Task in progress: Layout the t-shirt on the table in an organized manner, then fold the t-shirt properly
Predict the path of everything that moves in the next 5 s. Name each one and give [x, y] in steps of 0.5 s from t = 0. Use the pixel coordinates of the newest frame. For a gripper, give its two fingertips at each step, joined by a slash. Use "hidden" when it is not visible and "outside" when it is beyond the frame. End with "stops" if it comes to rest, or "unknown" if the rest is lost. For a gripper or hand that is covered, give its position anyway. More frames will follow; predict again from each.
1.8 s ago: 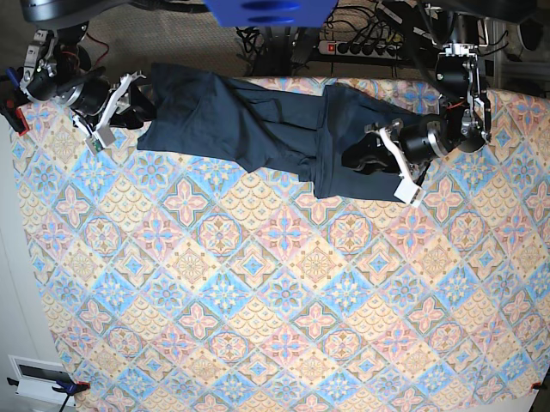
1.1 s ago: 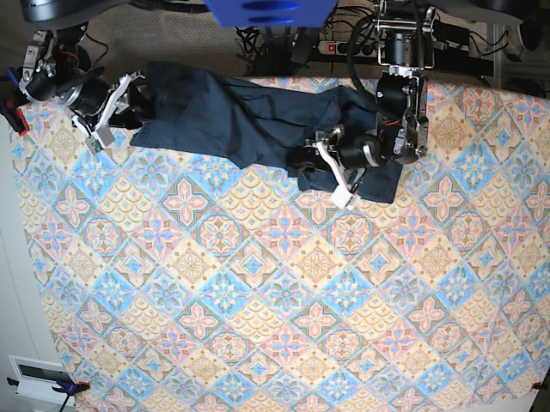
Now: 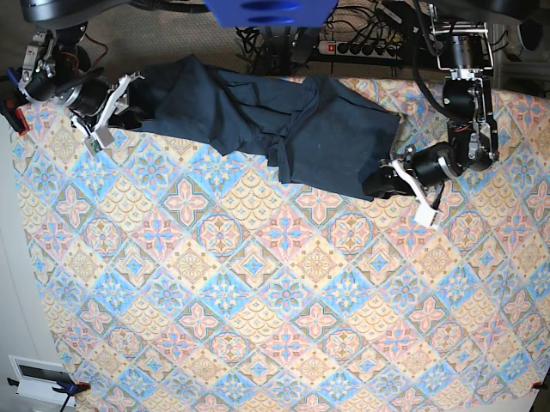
dark blue t-shirt: [272, 124] [267, 122] [263, 119] [262, 118] [262, 118] [260, 121] [281, 129] [340, 145] [334, 145] [329, 144] [329, 144]
robot's left gripper: [373, 205]/[367, 203] [383, 177]/[369, 172] [371, 172]/[357, 166] [377, 172]/[366, 169] [369, 162]/[357, 157] [354, 163]/[351, 162] [392, 189]/[389, 189] [467, 178]/[465, 178] [449, 176]/[446, 176] [446, 173]/[443, 173] [446, 173]/[443, 173]
robot's right gripper: [136, 125]/[125, 131] [136, 125]/[125, 131] [136, 125]/[125, 131] [136, 126]/[125, 131] [136, 126]/[125, 131] [136, 125]/[125, 131] [136, 125]/[125, 131] [159, 111]/[148, 118] [207, 133]/[194, 144] [204, 142]/[192, 148] [202, 135]/[191, 140]

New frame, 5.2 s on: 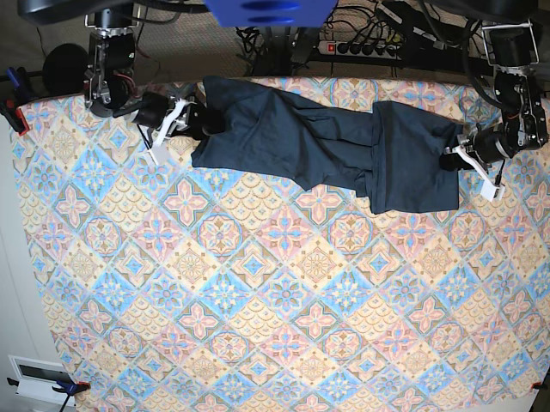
dark blue t-shirt: [329, 144] [331, 144] [301, 159] [272, 176] [291, 178] [317, 178] stops
robot's left gripper: [445, 173]/[443, 173] [445, 173]/[443, 173] [412, 174]/[409, 174] [369, 179]/[357, 176] [370, 179]/[358, 176] [365, 179]/[353, 177] [362, 179]/[350, 177] [363, 181]/[351, 178] [368, 174]/[354, 169] [361, 175]/[348, 170] [368, 177]/[352, 169]
robot's right gripper: [208, 138]/[197, 141] [224, 134]/[220, 136] [187, 163]/[186, 164] [146, 203]/[145, 203] [200, 214]/[199, 215] [292, 225]/[291, 226] [332, 197]/[328, 203] [310, 241]/[302, 251] [257, 205]/[253, 208] [317, 165]/[315, 170] [278, 198]/[274, 202]

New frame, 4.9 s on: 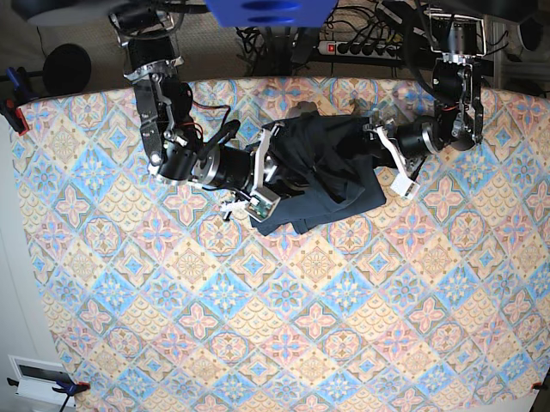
dark blue t-shirt: [316, 173] [316, 173] [316, 173] [312, 173] [313, 175] [323, 179] [328, 180] stops
robot's left gripper: [363, 175]/[345, 166] [385, 182]/[370, 173] [352, 189]/[336, 181] [331, 196]/[317, 191] [323, 219]/[322, 219] [361, 236]/[360, 236] [364, 209]/[359, 208] [395, 194]/[388, 193] [363, 166]/[352, 160] [337, 150]/[326, 143] [313, 137]/[312, 136]
robot's right gripper: [288, 204]/[284, 208] [275, 197]/[271, 201] [275, 197]/[271, 201] [275, 197]/[271, 202] [275, 192]/[271, 196] [272, 192]/[268, 196] [272, 190]/[268, 194] [267, 205]/[263, 209] [262, 232]/[259, 235] [257, 213]/[254, 216] [256, 208]/[252, 210]

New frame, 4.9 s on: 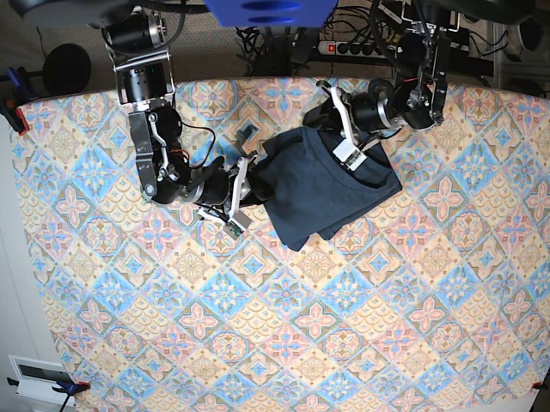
dark blue t-shirt: [326, 184] [327, 180] [330, 176] [340, 170] [369, 157] [394, 150] [388, 148] [389, 148] [388, 148] [380, 157] [378, 158]
robot's left gripper: [309, 137]/[309, 136] [337, 120]/[336, 119] [355, 124]/[354, 124] [389, 136]/[388, 135] [441, 158]/[440, 157] [476, 164]/[475, 164] [482, 172]/[458, 173] [476, 142]/[465, 142] [428, 180]/[421, 180] [422, 220]/[415, 220] [443, 163]/[437, 162]
robot's right gripper: [256, 208]/[252, 210] [256, 207]/[253, 209] [259, 217]/[256, 221] [273, 199]/[270, 202] [272, 215]/[269, 218] [286, 205]/[283, 209] [286, 204]/[283, 208] [313, 176]/[311, 180] [345, 166]/[343, 171] [345, 167]/[343, 172] [334, 168]/[331, 172]

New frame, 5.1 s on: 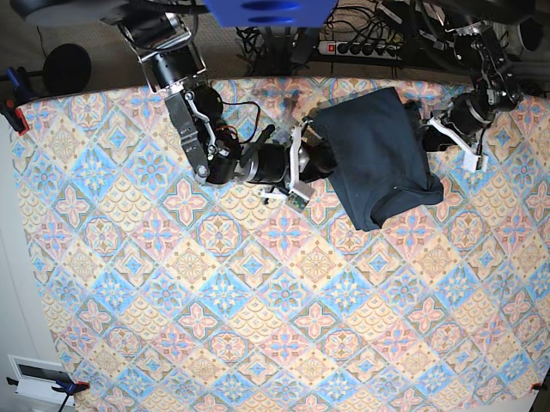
dark blue t-shirt: [378, 158] [338, 164] [297, 165] [300, 166] [302, 164] [302, 165] [301, 166] [264, 180] [212, 205] [183, 222] [174, 228]
robot's left gripper: [436, 157]/[430, 157] [361, 170]/[354, 168] [352, 169]/[345, 167] [436, 168]/[430, 168] [437, 166]/[430, 166] [436, 165]/[429, 165] [441, 165]/[434, 165] stops
robot's right gripper: [323, 179]/[320, 183] [235, 217]/[232, 220] [225, 207]/[222, 208] [305, 162]/[305, 162] [304, 168]/[304, 168] [317, 168]/[317, 169] [332, 132]/[331, 132] [287, 178]/[287, 178] [226, 199]/[226, 199] [195, 228]/[195, 228] [186, 223]/[186, 223]

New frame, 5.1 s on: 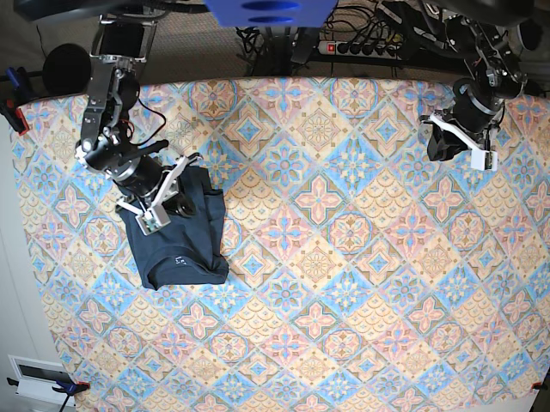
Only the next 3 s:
robot's left gripper: [443, 165]/[437, 164] [461, 124]/[460, 124] [516, 54]/[515, 54] [474, 13]/[474, 14] [401, 12]/[400, 12] [352, 21]/[351, 21] [322, 28]/[321, 28]
robot's right gripper: [176, 223]/[176, 223] [131, 135]/[131, 135] [117, 54]/[116, 54] outside outside [176, 11]/[176, 11] outside

